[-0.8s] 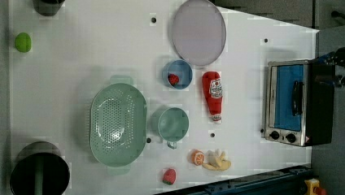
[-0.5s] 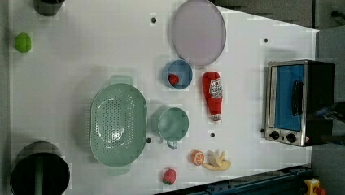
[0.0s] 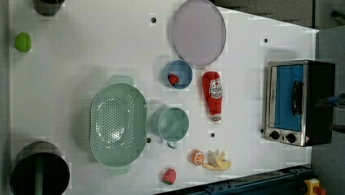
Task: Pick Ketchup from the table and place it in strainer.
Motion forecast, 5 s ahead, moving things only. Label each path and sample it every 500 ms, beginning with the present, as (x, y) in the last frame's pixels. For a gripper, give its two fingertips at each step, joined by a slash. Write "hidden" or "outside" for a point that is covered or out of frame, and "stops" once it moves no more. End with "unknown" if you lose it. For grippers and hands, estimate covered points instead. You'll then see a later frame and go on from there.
red ketchup bottle: (213, 94) (213, 94) (213, 94) (213, 94) (215, 94) (217, 94) (228, 93) (269, 87) (244, 97) (200, 111) (153, 116)
robot gripper: (317, 103)/(330, 128) (266, 99)/(284, 110) (242, 95)/(264, 99) (221, 97)/(244, 98) (214, 100)/(235, 101) (212, 104)/(230, 103) (220, 104)/(237, 104) (258, 97)/(278, 98) (233, 108)/(254, 109) (190, 122)/(210, 122) (142, 127)/(163, 127)

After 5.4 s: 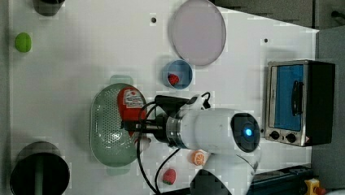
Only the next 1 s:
red ketchup bottle: (133, 115) (119, 130) (117, 133)
robot gripper: (122, 125)/(143, 125) (123, 125)/(153, 126) (161, 106)/(188, 112)

